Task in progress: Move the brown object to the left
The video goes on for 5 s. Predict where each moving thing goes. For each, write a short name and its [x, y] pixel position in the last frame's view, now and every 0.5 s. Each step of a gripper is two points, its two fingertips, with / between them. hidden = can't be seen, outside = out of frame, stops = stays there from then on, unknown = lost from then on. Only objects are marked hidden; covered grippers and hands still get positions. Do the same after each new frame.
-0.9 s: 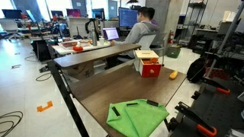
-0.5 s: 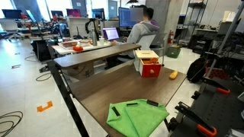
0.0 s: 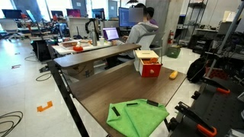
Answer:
golden-brown toy bread roll: [173, 75] [173, 75] [173, 75] [173, 75] [173, 75] [173, 75] [173, 75] [173, 75] [173, 73] [171, 70] [170, 66]
gripper: outside outside [215, 6]/outside [194, 22]/[181, 17] [191, 39]/[177, 35] [186, 59]/[172, 55] [182, 70]/[169, 66] [180, 74]/[167, 70] [177, 76]/[167, 73] [173, 75]/[168, 73] [171, 71]/[166, 69]

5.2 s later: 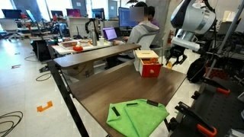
golden-brown toy bread roll: [169, 65] [168, 59] [165, 55] [150, 60] [131, 65] [120, 74] [117, 79] [117, 81] stops
gripper: [172, 68]/[167, 66] [174, 58]/[168, 56] [166, 57]/[160, 55] [151, 61]/[144, 60] [132, 65]/[126, 65] [121, 74]/[115, 74] [119, 79]/[113, 80] [119, 80]/[113, 81] [121, 78]/[109, 79] [120, 74]/[105, 75] unknown

